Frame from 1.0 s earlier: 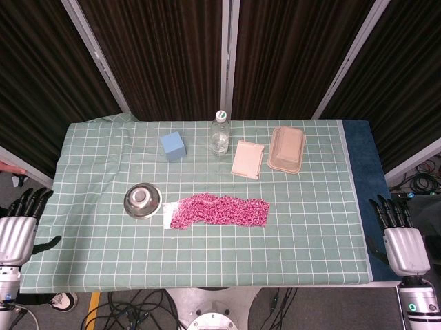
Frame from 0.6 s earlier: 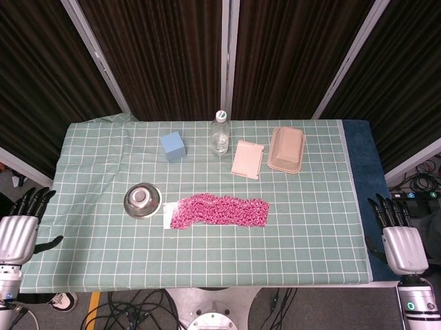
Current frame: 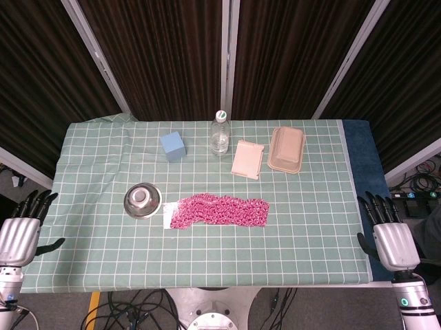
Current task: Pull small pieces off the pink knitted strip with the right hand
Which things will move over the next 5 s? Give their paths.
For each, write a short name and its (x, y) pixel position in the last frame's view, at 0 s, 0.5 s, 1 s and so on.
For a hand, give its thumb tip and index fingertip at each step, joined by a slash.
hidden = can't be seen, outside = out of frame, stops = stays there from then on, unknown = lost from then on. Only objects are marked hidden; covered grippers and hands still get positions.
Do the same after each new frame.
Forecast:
pink patterned card: (259, 212) (259, 212) (259, 212) (259, 212) (259, 212) (265, 212) (284, 211) (295, 213) (299, 214) stops
pink patterned card: (257, 212) (257, 212) (257, 212) (257, 212) (257, 212) (257, 212) (257, 212) (257, 212) (257, 212) (257, 212) (266, 216)
left robot hand: (65, 239)/(58, 194) (63, 240)/(57, 195) (61, 240)/(53, 195) (58, 240)/(50, 195) (56, 241)/(48, 196) (56, 241)/(48, 196) (58, 242)/(50, 197) (59, 242)/(52, 197) (58, 242)/(50, 196) (54, 241)/(46, 196) (54, 242)/(46, 196)
right robot hand: (359, 233)/(358, 197) (334, 223)/(320, 195) (296, 229)/(279, 206) (280, 229)/(266, 210) (273, 228)/(260, 209) (278, 228)/(265, 210) (298, 228)/(287, 209) (305, 228)/(294, 209) (293, 226)/(279, 206) (271, 224)/(258, 206) (275, 230)/(263, 211)

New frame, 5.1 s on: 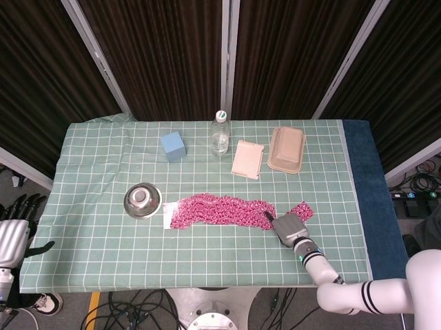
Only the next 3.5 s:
pink patterned card: (268, 217) (279, 230) (280, 230) (281, 230) (284, 235) (295, 246) (302, 247) (302, 247)
left robot hand: (54, 242)/(46, 197) (56, 243)/(49, 198) (59, 243)/(53, 198) (57, 243)/(50, 197) (59, 243)/(52, 198) (60, 243)/(53, 198) stops
right robot hand: (277, 231)/(265, 212) (292, 245)/(280, 228) (301, 253)/(288, 234) (295, 245)/(283, 225) (299, 250)/(287, 231) (310, 258)/(297, 239) (320, 252)/(306, 229) (337, 230)/(320, 198)

